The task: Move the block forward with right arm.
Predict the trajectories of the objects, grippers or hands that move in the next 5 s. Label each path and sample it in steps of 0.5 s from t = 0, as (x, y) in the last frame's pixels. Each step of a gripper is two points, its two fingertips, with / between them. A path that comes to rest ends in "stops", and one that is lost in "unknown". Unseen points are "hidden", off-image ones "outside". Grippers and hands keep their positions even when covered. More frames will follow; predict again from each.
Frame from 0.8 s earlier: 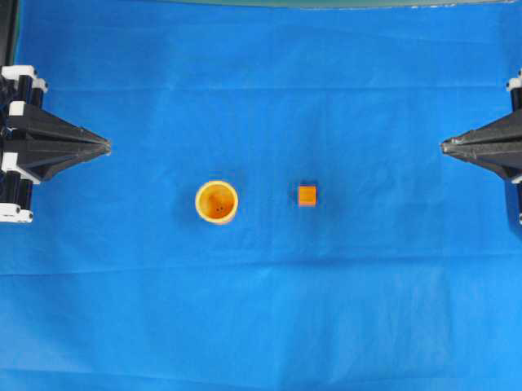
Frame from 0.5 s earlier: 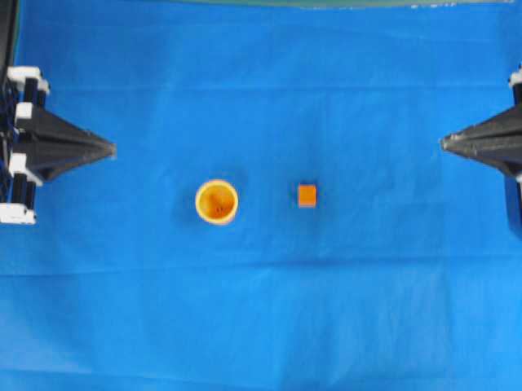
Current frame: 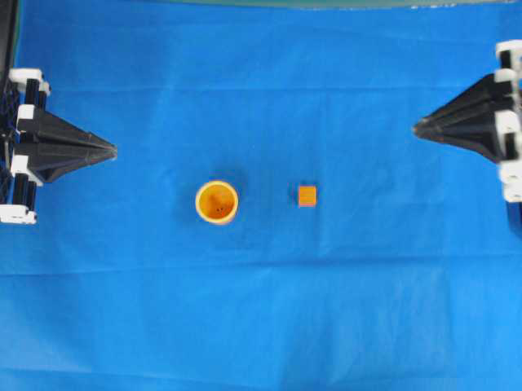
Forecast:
small orange block: (307, 195) (307, 195) (307, 195) (307, 195) (307, 195) (307, 195) (307, 195) (307, 196) (308, 197) (328, 187) (343, 179)
robot's right gripper: (399, 143)/(400, 125) (358, 166)/(366, 133) (318, 200)/(329, 149) (300, 212)/(302, 163) (289, 235)/(289, 187) (290, 232)/(288, 185) (289, 221)/(287, 174) (289, 229)/(288, 183) (288, 224)/(288, 190) (300, 209)/(300, 171) (322, 212)/(321, 171)

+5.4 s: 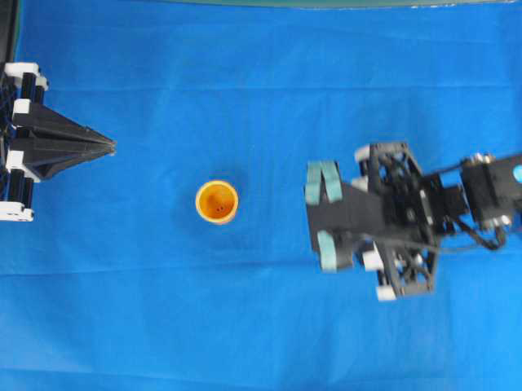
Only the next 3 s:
robot's right gripper: (331, 265)/(324, 219) (343, 329)/(338, 281) outside/(323, 355) outside outside stops

